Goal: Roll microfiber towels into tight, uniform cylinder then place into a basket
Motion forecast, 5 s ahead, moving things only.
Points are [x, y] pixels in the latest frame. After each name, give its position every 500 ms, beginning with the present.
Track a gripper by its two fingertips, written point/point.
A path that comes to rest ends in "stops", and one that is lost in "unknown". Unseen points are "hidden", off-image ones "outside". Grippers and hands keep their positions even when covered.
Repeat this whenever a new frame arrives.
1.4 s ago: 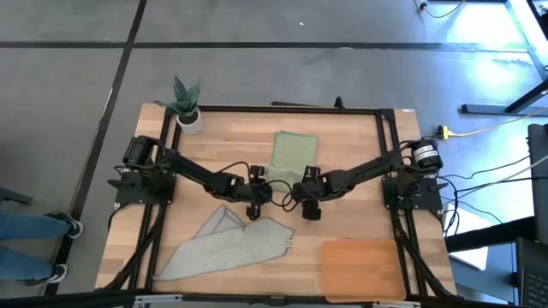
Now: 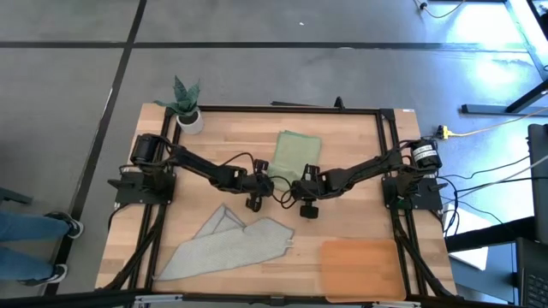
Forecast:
green microfiber towel: [293, 163] [292, 170] [292, 178] [290, 183] [287, 185] [287, 181] [287, 179] [286, 183] [284, 190] [283, 195] [285, 191]
robot's left gripper: [270, 183]/[269, 185] [265, 193]/[265, 193] [259, 206]/[259, 206] [263, 201]/[263, 201] [262, 200]/[262, 200] [265, 193]/[265, 193] [264, 198]/[264, 198] [264, 195]/[264, 195] [258, 208]/[258, 208] [256, 211]/[256, 211] [262, 202]/[262, 202]
robot's right gripper: [301, 192]/[301, 192] [299, 201]/[299, 200] [296, 217]/[296, 216] [301, 211]/[301, 211] [301, 206]/[301, 206] [303, 196]/[304, 196] [304, 203]/[304, 203] [302, 196]/[303, 196] [301, 212]/[301, 212] [299, 206]/[299, 206] [302, 199]/[302, 199]

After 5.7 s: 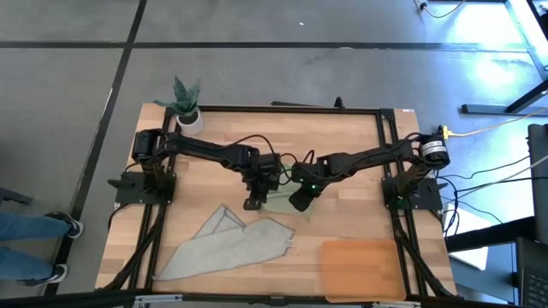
green microfiber towel: [286, 189] [286, 189] [286, 188] [283, 203] [284, 205] [288, 199] [292, 196] stops
robot's left gripper: [263, 204]/[263, 204] [271, 192]/[271, 192] [262, 204]/[262, 204] [255, 218]/[255, 218] [261, 206]/[261, 206] [266, 200]/[266, 200] [271, 193]/[271, 193] [271, 193]/[271, 193] [271, 191]/[271, 194] [260, 179]/[260, 184] [264, 174]/[264, 179]
robot's right gripper: [303, 199]/[303, 199] [307, 192]/[307, 192] [303, 209]/[303, 208] [297, 221]/[297, 220] [299, 215]/[300, 215] [303, 209]/[303, 208] [306, 204]/[306, 203] [305, 206]/[305, 206] [301, 210]/[307, 206] [300, 204]/[307, 200] [304, 200]/[311, 196]

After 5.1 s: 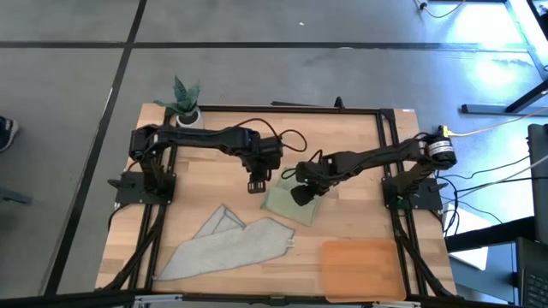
robot's left gripper: [264, 175]/[264, 179] [264, 179]/[264, 184] [264, 179]/[263, 184] [264, 180]/[263, 185] [268, 191]/[266, 196] [265, 206]/[262, 211] [264, 210]/[261, 214] [265, 204]/[262, 209] [265, 202]/[263, 206] [270, 202]/[268, 207] [267, 206]/[267, 207]
robot's right gripper: [303, 198]/[310, 194] [301, 215]/[305, 207] [299, 231]/[300, 221] [299, 224]/[301, 215] [299, 224]/[302, 216] [299, 221]/[299, 220] [293, 223]/[293, 223] [291, 216]/[291, 216] stops

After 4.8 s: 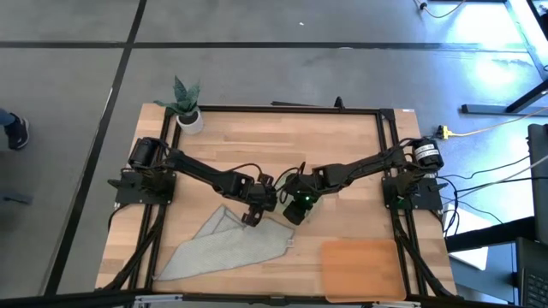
green microfiber towel: [292, 199] [291, 198] [291, 195] [290, 197] [289, 205] [292, 212] [294, 217] stops
robot's left gripper: [269, 202]/[267, 207] [262, 208]/[262, 208] [261, 207]/[261, 207] [264, 204]/[264, 204] [263, 208]/[263, 208] [273, 207]/[273, 207] [263, 216]/[263, 216] [268, 211]/[268, 211] [273, 201]/[273, 201] [274, 199]/[274, 199] [265, 189]/[265, 189]
robot's right gripper: [290, 215]/[290, 214] [290, 215]/[290, 215] [291, 218]/[291, 218] [294, 212]/[294, 212] [293, 222]/[293, 222] [302, 221]/[302, 221] [299, 231]/[299, 231] [302, 234]/[302, 233] stops

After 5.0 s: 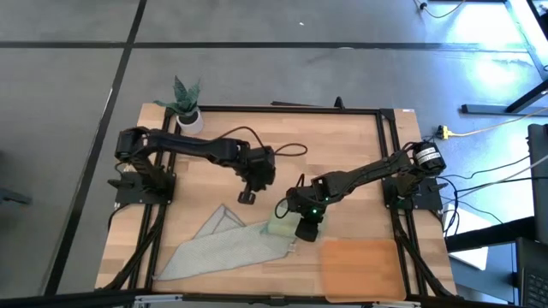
green microfiber towel: [296, 218] [296, 217] [297, 216] [297, 214] [297, 212] [294, 206] [292, 203] [287, 195] [287, 188] stops
robot's left gripper: [265, 189]/[265, 189] [272, 207]/[272, 207] [279, 220]/[279, 220] [277, 221]/[277, 221] [278, 220]/[278, 220] [277, 219]/[277, 219] [277, 216]/[277, 216] [271, 205]/[271, 205] [255, 199]/[255, 199] [257, 198]/[257, 198] [263, 194]/[263, 198]
robot's right gripper: [304, 233]/[304, 233] [303, 231]/[303, 231] [304, 231]/[304, 231] [302, 227]/[302, 226] [307, 214]/[307, 214] [302, 200]/[303, 199] [300, 193]/[300, 193] [297, 185]/[297, 185] [295, 185]/[295, 185] stops

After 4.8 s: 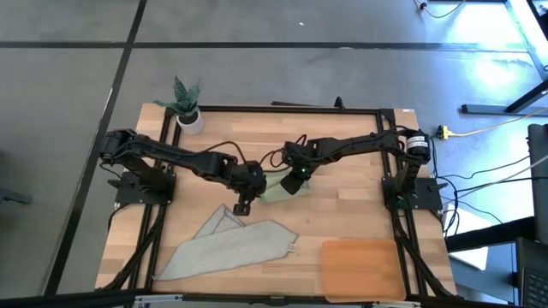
green microfiber towel: [284, 186] [284, 186] [285, 186] [286, 186] [286, 185] [286, 184] [289, 186] [291, 188] [293, 198] [295, 205] [297, 204]
robot's left gripper: [260, 196]/[260, 197] [265, 192]/[265, 196] [267, 190]/[267, 194] [267, 196]/[267, 200] [266, 198]/[266, 198] [263, 189]/[263, 189] [266, 179]/[266, 179] [270, 175]/[270, 175] [270, 191]/[270, 191] [277, 193]/[277, 193] [281, 194]/[281, 194]
robot's right gripper: [292, 183]/[292, 183] [292, 183]/[292, 183] [292, 183]/[293, 183] [293, 183]/[293, 183] [293, 183]/[293, 183] [295, 186]/[295, 186] [296, 191]/[296, 190] [301, 194]/[301, 193] [299, 212]/[299, 212] [303, 211]/[303, 211] [306, 221]/[306, 221]

